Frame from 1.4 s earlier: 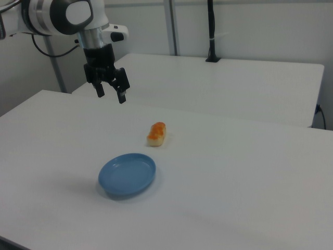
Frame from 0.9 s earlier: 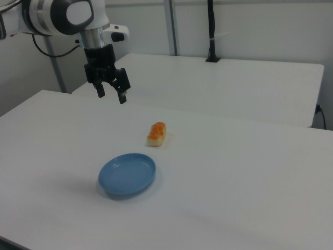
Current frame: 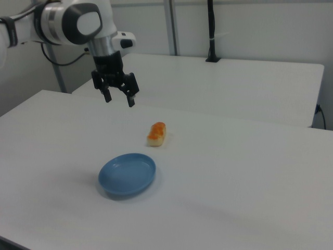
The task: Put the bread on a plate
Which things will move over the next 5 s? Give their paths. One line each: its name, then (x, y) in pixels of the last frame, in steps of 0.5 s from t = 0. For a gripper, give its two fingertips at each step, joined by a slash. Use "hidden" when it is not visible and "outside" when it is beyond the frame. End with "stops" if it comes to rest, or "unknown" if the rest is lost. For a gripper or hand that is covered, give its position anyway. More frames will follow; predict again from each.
orange-topped bread roll: (157, 134) (157, 134) (157, 134) (157, 134) (157, 134) (158, 134) (158, 133) (158, 117) (144, 128) (129, 141) (122, 153)
gripper: (133, 106)/(112, 102) (153, 112)/(131, 110) (159, 116)/(139, 114) (163, 124)/(143, 123) (166, 134)/(147, 133) (166, 139)/(149, 137) (166, 138)/(154, 138) (167, 123)/(155, 123) (152, 120)/(139, 119) (135, 144)/(122, 142) (128, 159)/(115, 156)

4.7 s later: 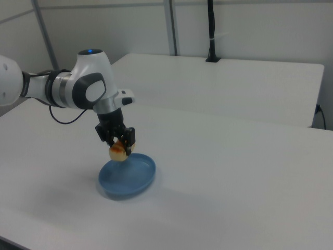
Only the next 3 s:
orange-topped bread roll: (122, 148) (123, 158) (124, 167) stops
gripper: (130, 153)/(117, 151) (129, 164)/(115, 161) (136, 172)/(117, 167) (134, 165)/(115, 160) (123, 133)/(104, 127) (123, 105)/(104, 99) (123, 106)/(104, 100)

